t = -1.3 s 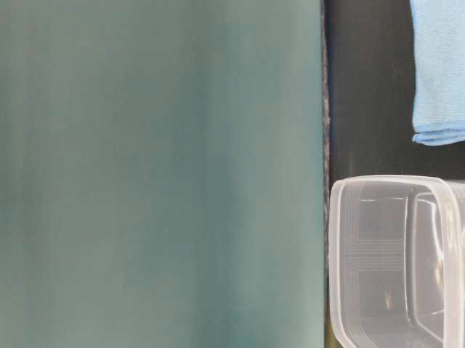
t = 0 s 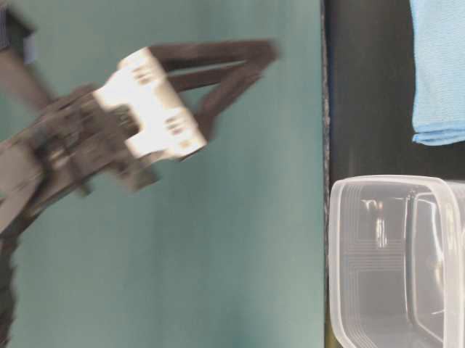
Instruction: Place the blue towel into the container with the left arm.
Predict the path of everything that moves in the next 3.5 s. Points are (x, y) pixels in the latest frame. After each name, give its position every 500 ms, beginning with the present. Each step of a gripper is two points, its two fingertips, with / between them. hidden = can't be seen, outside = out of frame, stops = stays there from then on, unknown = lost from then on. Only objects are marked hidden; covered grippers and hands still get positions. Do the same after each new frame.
blue towel: (440, 71) (444, 66) (448, 62) (405, 141) (361, 222) (343, 270) (373, 269) (400, 270)
black robot gripper: (277, 53)/(275, 46) (370, 51)/(369, 42) (463, 49)/(463, 38) (399, 152)/(397, 141) (333, 255)/(330, 246) (301, 315)/(298, 307) (327, 310)/(314, 296) (345, 308)/(315, 287)

